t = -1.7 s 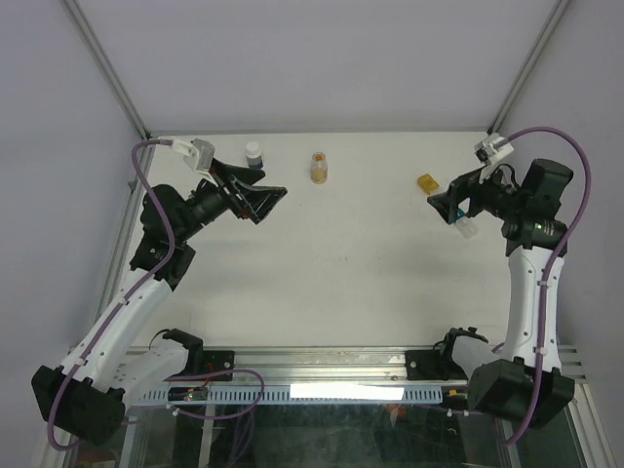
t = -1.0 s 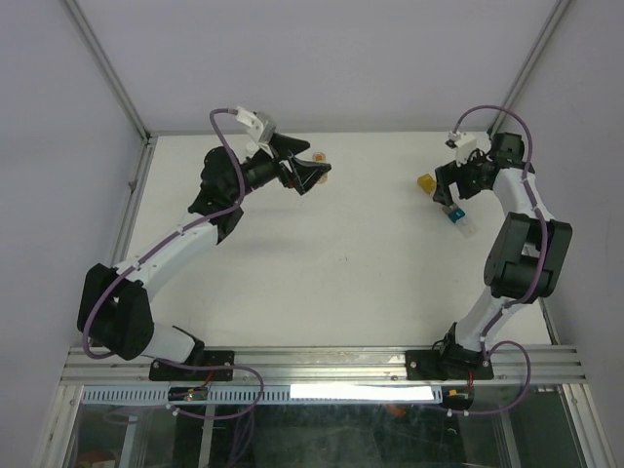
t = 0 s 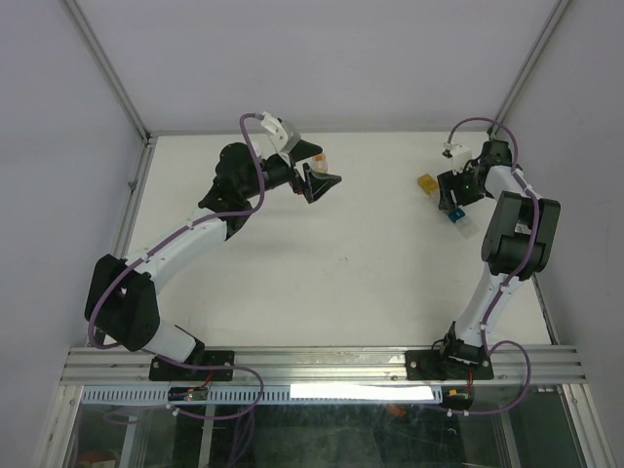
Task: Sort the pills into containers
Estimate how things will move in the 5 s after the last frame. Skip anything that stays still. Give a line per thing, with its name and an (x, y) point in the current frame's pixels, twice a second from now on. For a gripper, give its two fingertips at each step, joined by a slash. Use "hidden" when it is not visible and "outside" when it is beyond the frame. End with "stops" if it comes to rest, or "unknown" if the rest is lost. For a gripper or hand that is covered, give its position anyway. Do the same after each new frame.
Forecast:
multicoloured pill organizer: (448, 206) (447, 207) (441, 213) (422, 231) (405, 272) (401, 288) (401, 290) stops
robot's left gripper: (322, 149)/(341, 177) (319, 149)/(338, 177) (319, 150)/(338, 178) (320, 157)/(337, 188) (331, 242)/(334, 282) (350, 271)/(349, 310) (350, 274)/(353, 306) (358, 271)/(361, 299) (362, 277)/(363, 301) (364, 282)/(364, 296) (366, 283)/(366, 297)
robot's right gripper: (441, 207)/(457, 201) (442, 209)/(454, 203) (441, 213)/(451, 208) (422, 234)/(430, 227) (406, 279)/(408, 267) (404, 305)/(401, 282) (391, 307)/(387, 276) (384, 305)/(380, 277) (382, 300)/(380, 280) (381, 297)/(380, 283) (385, 297)/(384, 284)

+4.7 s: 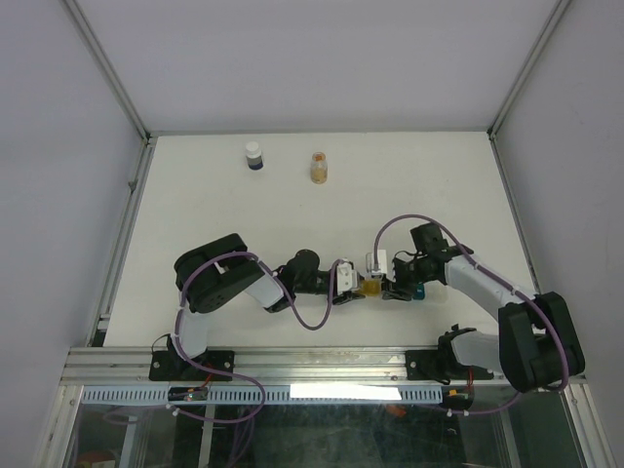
robot's left gripper: (364, 282)/(365, 296) (367, 283)/(367, 297) (367, 283)/(367, 297) (367, 283)/(367, 297) (367, 284)/(367, 297) (367, 284)/(367, 297) (368, 284)/(367, 298) (368, 284)/(368, 297) (368, 284)/(368, 298) (368, 278)/(368, 301) (357, 253)/(365, 287)
robot's right gripper: (383, 296)/(382, 283) (385, 297)/(385, 284) (387, 297)/(388, 279) (386, 291)/(391, 272) (389, 274)/(397, 259) (391, 276)/(398, 261) (405, 277)/(405, 275) (392, 290)/(392, 290) (400, 293)/(400, 293) (400, 282)/(401, 278) (391, 257)/(396, 242)

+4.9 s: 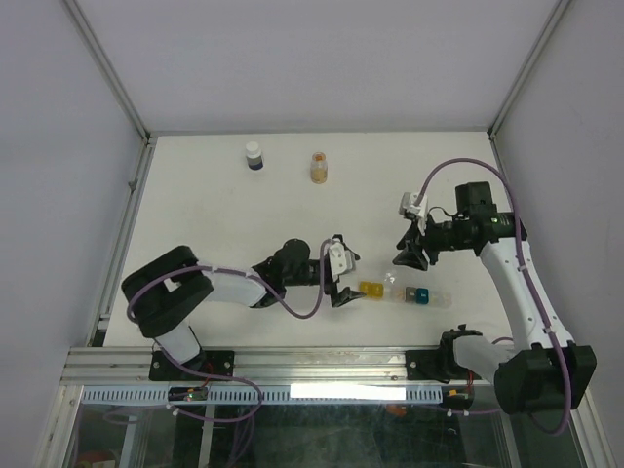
clear bottle of tan pills: (319, 168) (319, 168) (319, 168) (319, 168) (319, 168) (319, 168) (317, 172) (322, 203) (340, 237) (360, 247) (370, 242)
robot's left gripper: (359, 259)/(366, 294) (298, 198)/(320, 211) (286, 161)/(314, 161) (302, 156)/(332, 161) (306, 162)/(331, 167) (310, 162)/(330, 166) (312, 168)/(326, 171) (315, 185)/(331, 189) (330, 247)/(341, 251) (355, 245)/(368, 246) (361, 237)/(375, 236)
robot's right gripper: (393, 261)/(397, 248) (394, 244)/(401, 228) (397, 241)/(405, 225) (396, 241)/(404, 226) (397, 241)/(405, 225) (397, 241)/(405, 226) (396, 243)/(404, 227) (395, 247)/(401, 229) (378, 275)/(377, 239) (364, 266)/(366, 231) (361, 262)/(364, 238)

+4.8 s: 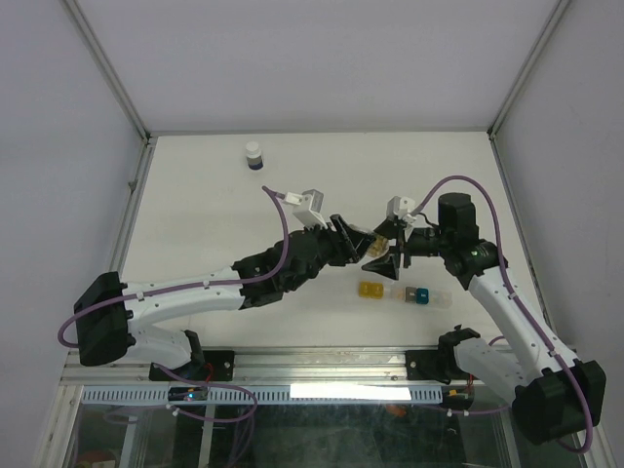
clear bottle of tan pills: (370, 241) (372, 243) (376, 247) (376, 249) (377, 250) (377, 251) (376, 252) (376, 250) (378, 252) (381, 256) (383, 261)
robot's left gripper: (359, 237)/(373, 236) (362, 238)/(376, 237) (346, 236)/(374, 241) (351, 240)/(371, 261) (364, 240)/(375, 251) (363, 241)/(372, 248) (362, 243)/(372, 248) (363, 241)/(373, 246) (347, 229)/(367, 249) (348, 225)/(356, 265) (357, 239)/(358, 281)
robot's right gripper: (361, 266)/(365, 238) (362, 260)/(364, 241) (368, 266)/(368, 247) (370, 270)/(369, 251) (370, 271)/(369, 252) (370, 277)/(369, 245) (368, 268)/(370, 242) (364, 266)/(365, 248) (367, 271)/(367, 253) (374, 270)/(374, 252) (377, 277)/(376, 258)

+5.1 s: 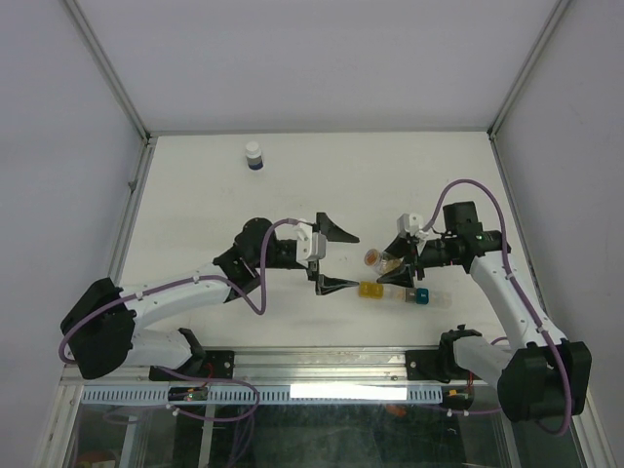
robot's left gripper: (359, 241)/(359, 282) (373, 242)/(372, 274) (376, 249)/(376, 267) (376, 254)/(376, 267) (371, 251)/(378, 258) (366, 242)/(383, 257) (345, 230)/(362, 254) (332, 230)/(343, 255) (337, 242)/(343, 268) (356, 241)/(368, 263) (363, 237)/(375, 253)

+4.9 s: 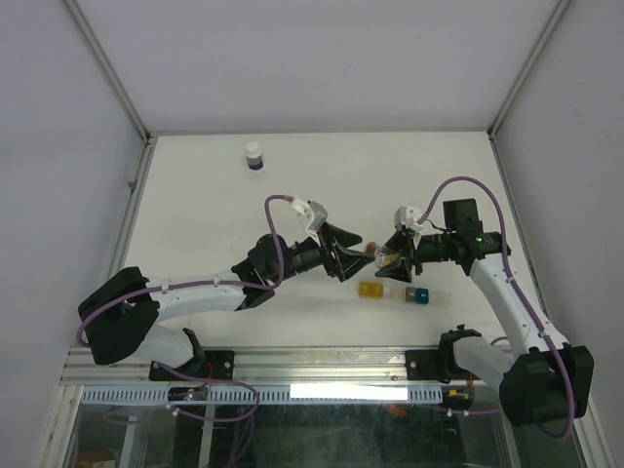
robot's left gripper: (362, 238)/(374, 255) (367, 240)/(380, 253) (370, 244)/(379, 252) (370, 244)/(380, 249) (369, 242)/(386, 240) (353, 245)/(381, 254) (350, 245)/(360, 285) (363, 247)/(367, 280) (372, 250)/(375, 273) (376, 257)/(377, 272) (376, 257)/(378, 272)
robot's right gripper: (375, 272)/(376, 254) (375, 272)/(376, 254) (375, 272)/(376, 254) (376, 270)/(377, 253) (376, 265)/(380, 249) (375, 264)/(379, 247) (375, 277)/(375, 259) (376, 284)/(374, 265) stops

